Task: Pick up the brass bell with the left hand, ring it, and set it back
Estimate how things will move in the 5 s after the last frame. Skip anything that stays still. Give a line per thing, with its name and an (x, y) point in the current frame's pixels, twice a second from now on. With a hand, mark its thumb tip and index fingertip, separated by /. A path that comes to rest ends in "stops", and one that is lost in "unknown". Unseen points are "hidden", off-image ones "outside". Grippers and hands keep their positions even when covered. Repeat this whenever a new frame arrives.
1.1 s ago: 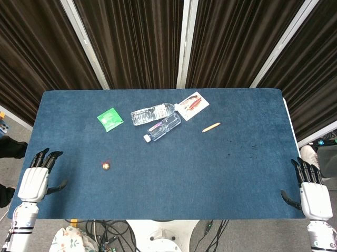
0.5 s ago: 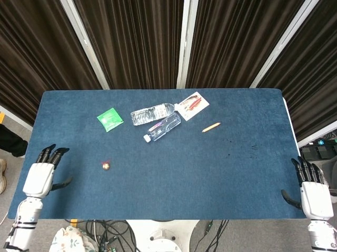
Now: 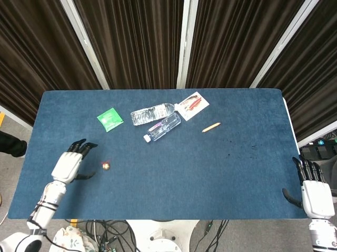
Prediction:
small brass bell: (106, 166) (106, 166) (106, 166) (106, 166) (106, 166) (106, 166) (106, 166) (106, 165) (104, 161) (81, 142) (88, 147)
left robot hand: (95, 173)/(98, 145) (105, 173)/(108, 150) (108, 172)/(110, 157) (107, 169)/(109, 161) (105, 167)/(107, 162) (105, 167)/(106, 163) (105, 166)/(106, 163) (105, 165)/(105, 162) (102, 162)/(103, 159) (79, 143)/(78, 141) (86, 148)/(86, 146)

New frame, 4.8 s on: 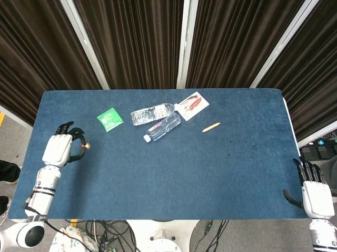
small brass bell: (87, 146) (90, 148) (103, 155) (93, 150) (98, 154) (100, 157) (100, 161) (106, 164) stops
left robot hand: (85, 147)/(84, 145) (88, 149)/(87, 146) (101, 156)/(100, 153) (91, 151)/(91, 149) (96, 155)/(96, 153) (98, 158)/(98, 156) (100, 162)/(100, 159) (105, 165)/(105, 162) (107, 167)/(108, 162) (103, 167)/(105, 155) (97, 167)/(99, 145)

